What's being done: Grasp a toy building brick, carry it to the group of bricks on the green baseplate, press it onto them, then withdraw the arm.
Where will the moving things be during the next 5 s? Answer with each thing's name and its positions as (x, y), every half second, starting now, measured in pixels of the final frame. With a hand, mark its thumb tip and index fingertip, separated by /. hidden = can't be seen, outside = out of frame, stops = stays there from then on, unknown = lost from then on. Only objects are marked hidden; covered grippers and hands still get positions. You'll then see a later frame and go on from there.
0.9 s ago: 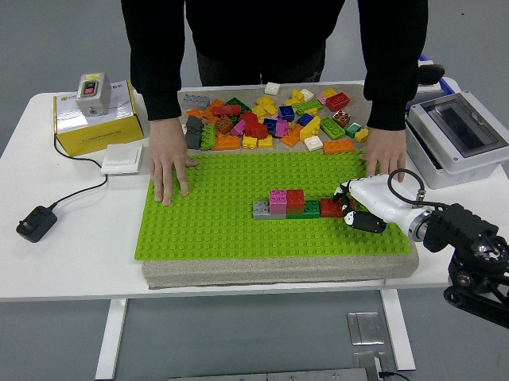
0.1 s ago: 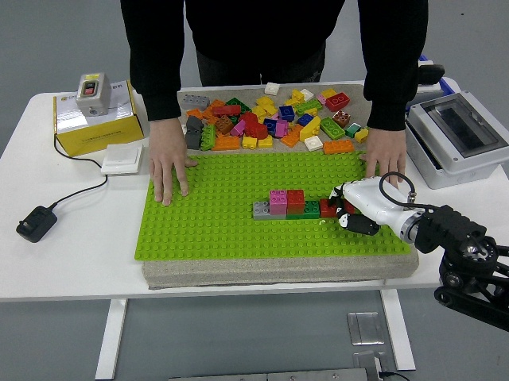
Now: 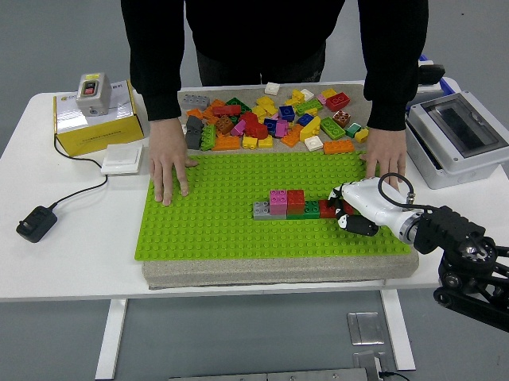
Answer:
white and black robot hand: (339, 209)/(328, 206) (337, 211)/(326, 208) (337, 212)/(327, 208) (342, 190)/(329, 190) (356, 160)/(340, 160) (391, 125)/(373, 115) (382, 114)/(368, 102) (349, 130)/(335, 122) (323, 148)/(306, 143) (311, 159)/(294, 155) (344, 143)/(327, 137)
human hand on the left: (196, 164)/(185, 194) (195, 165)/(184, 196) (195, 165)/(184, 196) (193, 151)/(175, 178) outside outside outside outside outside outside outside
human hand on the right: (360, 157)/(369, 182) (359, 158)/(368, 183) (359, 158)/(367, 183) (357, 145)/(370, 167) (213, 50)/(226, 61) outside outside outside outside outside outside

